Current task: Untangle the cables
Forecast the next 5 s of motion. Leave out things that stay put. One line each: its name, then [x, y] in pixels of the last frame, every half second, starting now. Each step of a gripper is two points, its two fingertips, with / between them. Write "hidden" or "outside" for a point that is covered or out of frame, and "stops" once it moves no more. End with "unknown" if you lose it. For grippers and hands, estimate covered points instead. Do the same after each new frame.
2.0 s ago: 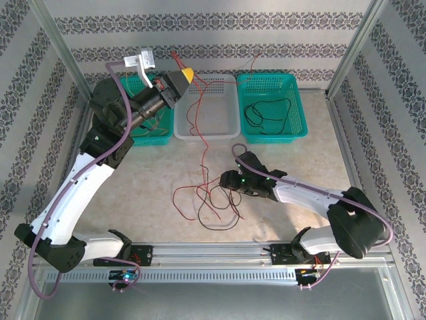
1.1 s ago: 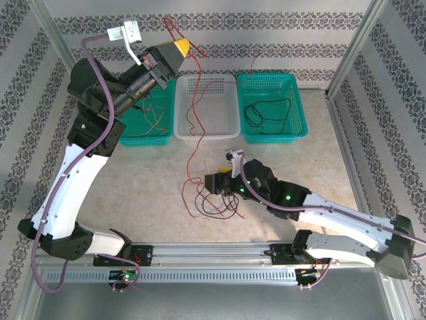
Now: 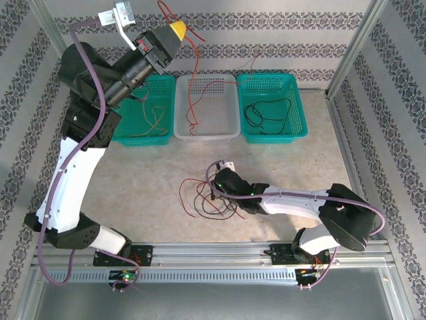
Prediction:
red cable: [190, 61] [206, 84] [213, 98] [218, 108] stops
red cable: [196, 188] [224, 171] [225, 163] [228, 151] [237, 125] [234, 111] [228, 105] [236, 101] [230, 104] [213, 111] [202, 63]
robot's left gripper: [182, 24]/[182, 24] [209, 48]/[209, 48] [218, 74]/[219, 74] [202, 91]/[214, 92] [181, 92]/[194, 102] [202, 112]/[209, 124] [209, 122]/[209, 122] [209, 145]/[209, 145] [219, 166]/[219, 166] [201, 122]/[201, 122] [185, 62]/[185, 62]
robot's right gripper: [213, 184]/[213, 183] [240, 165]/[241, 165] [238, 160]/[238, 160] [242, 134]/[243, 134] [243, 103]/[243, 103] [236, 87]/[236, 87] [234, 79]/[235, 79] [247, 73]/[247, 73] [240, 76]/[240, 77] [257, 99]/[265, 108] [267, 149]/[277, 157]

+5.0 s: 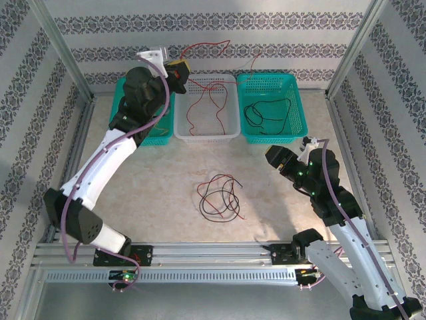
red cable: [202, 63] [210, 80] [202, 102] [193, 108] stops
black cable: [220, 199] [220, 199] [220, 199] [220, 199] [220, 199] [220, 199] [219, 197] [214, 185] [210, 166] [210, 151] [210, 140]
robot's left gripper: [185, 62]/[185, 62] [196, 69]/[196, 69] [192, 92]/[210, 90] [168, 79]/[191, 78] [162, 151]/[179, 151] [176, 168]/[181, 167] [182, 169]/[185, 168] [193, 165]/[197, 165] [199, 149]/[205, 153] [196, 151]/[203, 155] [201, 155]/[201, 155]
robot's right gripper: [267, 149]/[277, 157] [266, 154]/[275, 161] [267, 157]/[275, 164] [234, 161]/[245, 163] [217, 174]/[228, 174] [220, 186]/[227, 185] [223, 187]/[224, 187] [210, 171]/[210, 171] [207, 149]/[207, 149] [214, 129]/[214, 129] [222, 119]/[222, 119]

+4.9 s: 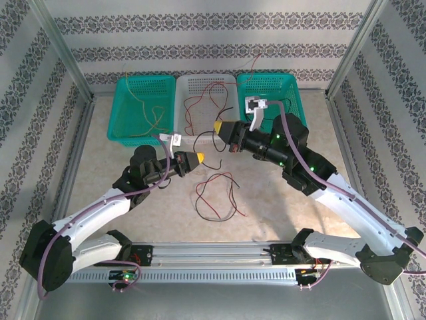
black cable: [211, 140] [207, 140] [203, 140] [210, 130] [225, 112] [240, 95] [253, 105] [260, 110] stops
robot's left gripper: [203, 155]/[203, 155] [192, 158]/[192, 158] [188, 142]/[188, 142] [190, 143]/[190, 143] [193, 147]/[193, 147] [182, 143]/[196, 150] [177, 149]/[191, 153] [176, 152]/[191, 155] [177, 158]/[190, 160] [186, 189]/[191, 189] [193, 202]/[199, 202]
robot's right gripper: [216, 124]/[216, 124] [257, 107]/[265, 109] [231, 123]/[243, 124] [189, 130]/[201, 130] [195, 119]/[195, 119] [235, 80]/[235, 80] [261, 86]/[266, 89] [255, 93]/[266, 98] [233, 178]/[245, 179] [229, 182]/[239, 183] [232, 171]/[243, 173]

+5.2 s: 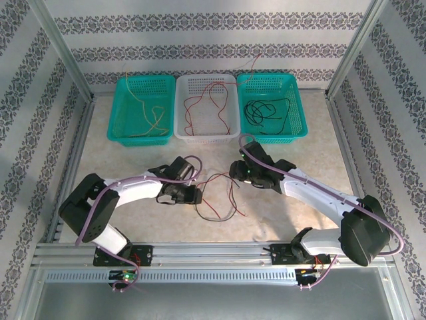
black cable: [218, 197] [218, 196] [220, 165] [218, 119] [214, 96] [212, 97] [224, 100] [256, 90] [273, 88] [269, 96] [264, 105]
robot's left gripper: [195, 201]/[200, 201] [198, 201]/[198, 201] [207, 166]/[207, 166] [209, 125]/[209, 125] [204, 99]/[204, 99] [202, 98]/[202, 98] [189, 114]/[196, 112] [176, 143]/[185, 141] [174, 157]/[184, 155] [180, 172]/[190, 170] [191, 186]/[200, 186]
robot's right gripper: [233, 171]/[243, 174] [234, 169]/[244, 172] [226, 157]/[239, 159] [218, 150]/[232, 149] [214, 147]/[228, 143] [212, 142]/[216, 141] [227, 130]/[227, 130] [269, 75]/[269, 76] [268, 60]/[277, 64] [245, 101]/[257, 102] [243, 162]/[254, 164]

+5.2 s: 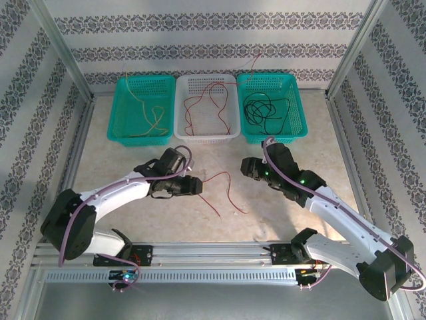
red cable: [218, 191] [218, 191] [218, 191] [219, 191] [221, 192] [215, 171] [206, 144] [208, 134] [210, 126] [205, 96] [203, 68]
robot's left gripper: [193, 191]/[201, 190] [196, 194]/[204, 193] [196, 195]/[205, 194] [195, 195]/[204, 195] [203, 185]/[203, 185] [202, 158]/[202, 158] [193, 141]/[193, 141] [196, 129]/[196, 129] [195, 122]/[195, 122] [186, 100]/[186, 100] [191, 54]/[191, 54]
robot's right gripper: [244, 163]/[256, 166] [242, 162]/[254, 165] [242, 162]/[253, 165] [240, 163]/[251, 165] [238, 163]/[250, 166] [234, 164]/[246, 165] [233, 166]/[247, 166] [228, 159]/[242, 159] [217, 140]/[231, 142] [220, 120]/[235, 121] [230, 148]/[245, 149]

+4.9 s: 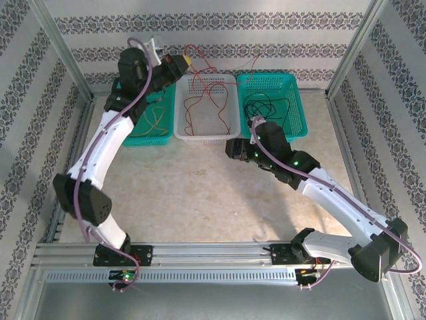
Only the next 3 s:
red cable: [202, 71] [208, 66] [206, 111] [213, 112] [217, 112] stops
robot's left gripper: [187, 61]/[187, 61] [195, 44]/[195, 44] [195, 72]/[202, 68] [146, 100]/[169, 102] [117, 160]/[140, 160] [115, 155]/[139, 152] [122, 151]/[145, 149]
robot's right gripper: [228, 144]/[243, 145] [235, 150]/[251, 151] [243, 148]/[259, 150] [250, 131]/[275, 133] [291, 142]/[315, 150] [282, 146]/[306, 149] [278, 144]/[300, 145]

